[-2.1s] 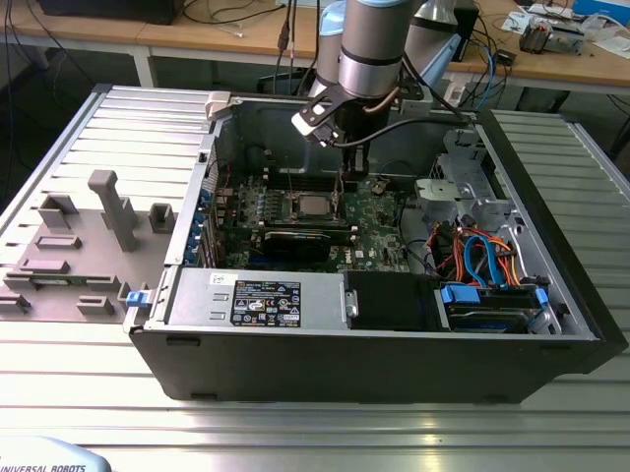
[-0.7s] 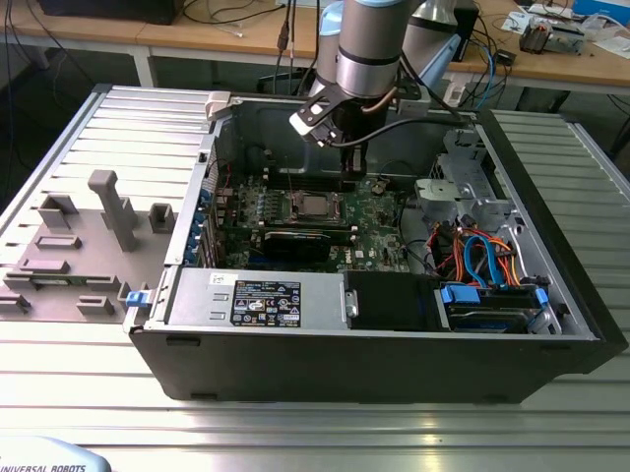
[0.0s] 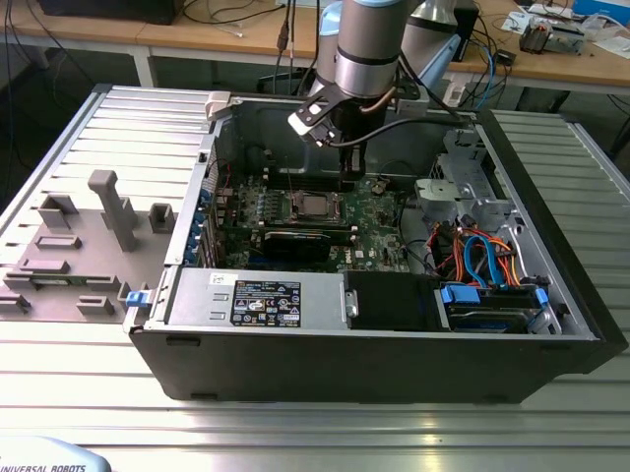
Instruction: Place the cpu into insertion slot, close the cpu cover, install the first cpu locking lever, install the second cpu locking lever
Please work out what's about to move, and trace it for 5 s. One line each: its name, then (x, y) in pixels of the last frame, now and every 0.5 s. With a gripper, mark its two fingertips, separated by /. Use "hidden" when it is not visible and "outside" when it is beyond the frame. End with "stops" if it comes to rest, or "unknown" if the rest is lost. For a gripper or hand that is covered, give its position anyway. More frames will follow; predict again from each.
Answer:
gripper: (345, 190)/(345, 190) (344, 190)/(344, 190) (339, 191)/(339, 191) (330, 193)/(330, 192) (327, 193)/(327, 192) (326, 193)/(326, 192) (326, 193)/(326, 192) (323, 193)/(323, 192) (317, 194)/(317, 194) (313, 195)/(313, 195) (308, 197)/(308, 197)

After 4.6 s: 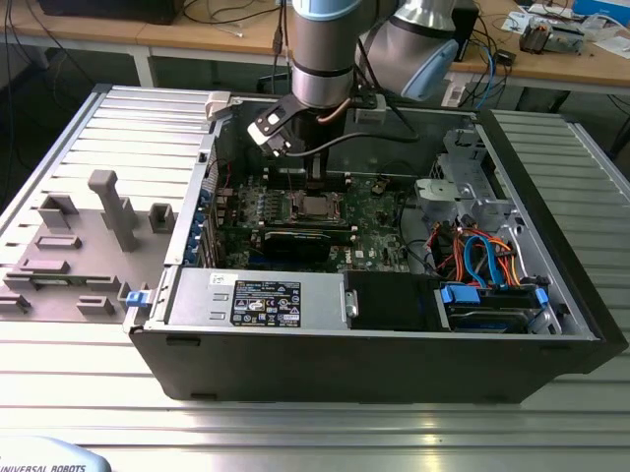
gripper: (313, 195)/(313, 195) (307, 198)/(307, 198) (304, 200)/(304, 200) (303, 203)/(303, 203) (303, 204)/(303, 204) (303, 201)/(303, 201) (311, 202)/(311, 202) stops

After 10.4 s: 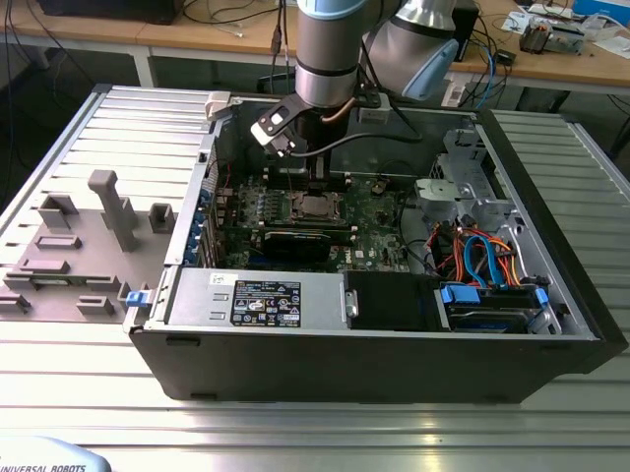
gripper: (314, 195)/(314, 195) (314, 195)/(314, 194) (314, 194)/(314, 194) (314, 194)/(314, 194) (314, 193)/(314, 193) (315, 192)/(314, 192) (315, 189)/(315, 188) (315, 187)/(315, 186) (315, 184)/(315, 184) stops

